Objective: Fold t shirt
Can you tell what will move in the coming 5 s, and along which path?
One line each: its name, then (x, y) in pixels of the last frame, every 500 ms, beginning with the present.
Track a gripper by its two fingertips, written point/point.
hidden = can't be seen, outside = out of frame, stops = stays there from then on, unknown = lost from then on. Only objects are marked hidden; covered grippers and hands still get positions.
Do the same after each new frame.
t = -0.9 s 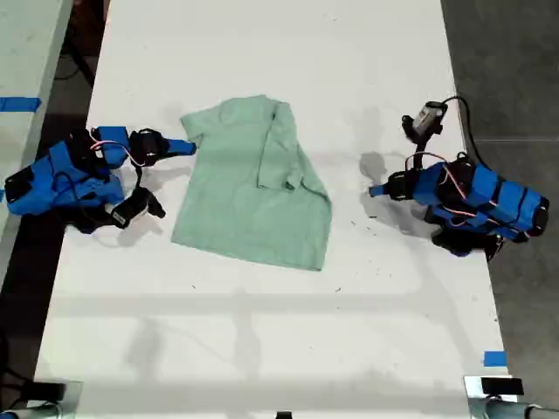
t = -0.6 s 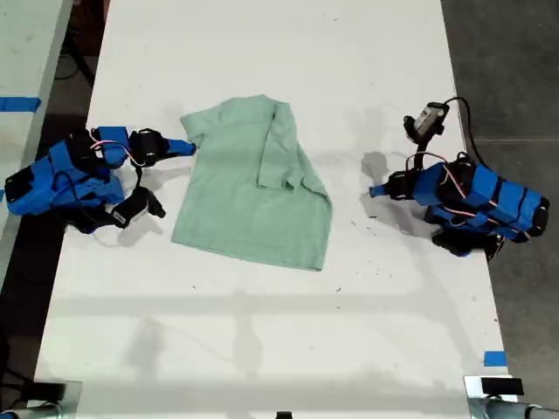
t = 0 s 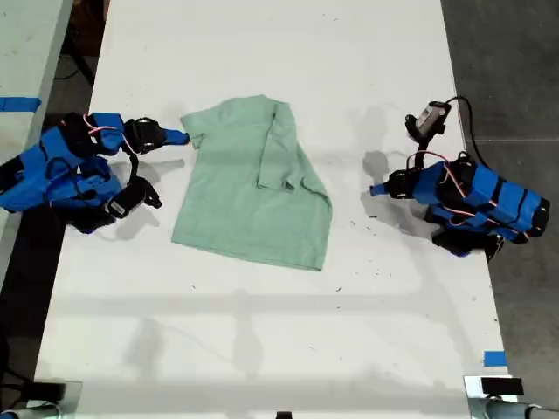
robot's left gripper: (189, 137)/(189, 137) (196, 112)/(211, 111) (197, 112)/(198, 112) (246, 151)/(248, 152) (235, 117)/(247, 115) (196, 144)/(196, 144) (192, 151)/(193, 151) (175, 131)/(176, 128) stops

